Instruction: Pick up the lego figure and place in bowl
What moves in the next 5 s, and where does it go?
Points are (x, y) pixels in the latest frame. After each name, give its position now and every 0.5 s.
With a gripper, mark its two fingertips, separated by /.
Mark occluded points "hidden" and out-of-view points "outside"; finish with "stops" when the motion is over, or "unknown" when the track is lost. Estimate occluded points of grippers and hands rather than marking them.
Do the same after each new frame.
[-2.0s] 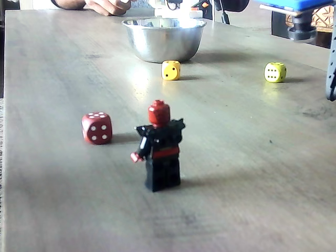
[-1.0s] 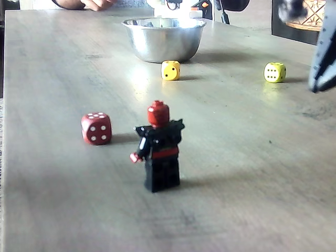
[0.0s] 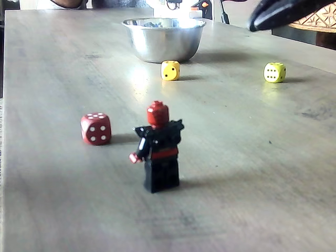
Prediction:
robot gripper: (250, 29)/(255, 29) (235, 27)/(239, 27) outside (220, 45)/(227, 44) (212, 83)/(220, 83) (191, 71)/(199, 71) (181, 72)/(192, 73) (177, 75)/(200, 86) (172, 78)/(208, 98) (161, 93)/(213, 122) (137, 104)/(186, 137)

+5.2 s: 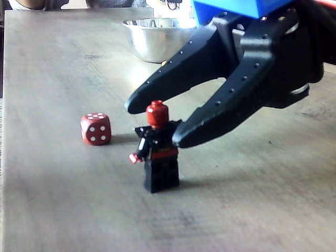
red and black lego figure: (160, 148) (160, 148) (160, 148) (160, 148) (158, 146) (150, 141) (165, 132) (169, 130) (180, 136) (195, 143) (201, 147)
robot gripper: (128, 109)/(175, 143) (128, 119)/(174, 154) (120, 138)/(163, 176) (109, 150)/(156, 192) (109, 151)/(144, 184) (109, 151)/(127, 169) (109, 151)/(121, 159) (109, 151)/(120, 157) (107, 147)/(116, 151) (104, 143)/(111, 144) (125, 134)/(131, 135)

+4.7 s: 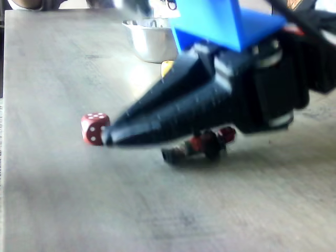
red and black lego figure: (201, 146) (202, 148) (203, 149) (204, 151) (204, 151) (204, 151) (204, 151) (204, 151) (188, 126) (160, 82) hidden
robot gripper: (103, 141)/(109, 141) (139, 130)/(146, 131) (175, 120)/(183, 121) (211, 110)/(220, 111) (211, 110)/(258, 130) (183, 131)/(224, 157) (186, 140)/(220, 165) (189, 149)/(216, 172) (182, 137)/(200, 154) (145, 78)/(157, 87) (108, 6)/(121, 8)

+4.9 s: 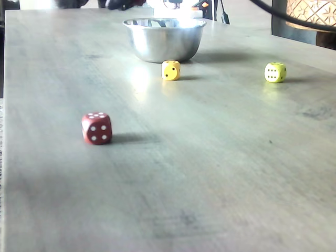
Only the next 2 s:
robot gripper: (108, 6)/(121, 8) outside outside outside (150, 13)/(172, 13)

